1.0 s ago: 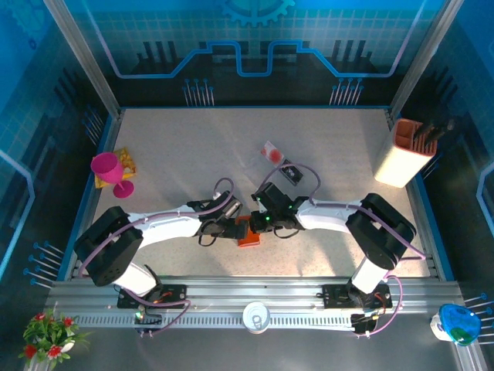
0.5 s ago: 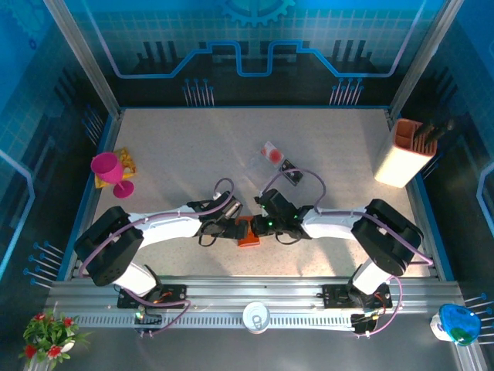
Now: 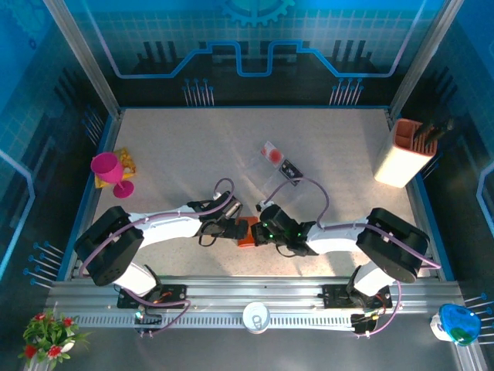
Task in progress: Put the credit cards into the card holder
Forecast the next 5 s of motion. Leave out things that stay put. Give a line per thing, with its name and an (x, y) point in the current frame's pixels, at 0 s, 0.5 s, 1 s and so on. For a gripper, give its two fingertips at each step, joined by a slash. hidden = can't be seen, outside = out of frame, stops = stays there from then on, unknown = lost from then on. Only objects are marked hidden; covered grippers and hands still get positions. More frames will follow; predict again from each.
robot's left gripper: (215, 228)/(241, 231) (215, 228)/(241, 231) (215, 228)/(241, 231) (215, 228)/(241, 231) (216, 216)/(243, 218) (176, 173)/(205, 170) (139, 157)/(169, 149) (148, 181)/(175, 175) (157, 175)/(183, 173) stops
robot's right gripper: (254, 230)/(255, 230) (252, 233)/(253, 233) (251, 232)/(253, 232) (257, 240)/(263, 238) (272, 225)/(282, 224) (300, 180)/(325, 183) (330, 158)/(359, 164) (331, 168)/(358, 170) (321, 177)/(347, 175) (317, 176)/(342, 172) (319, 172)/(345, 169)

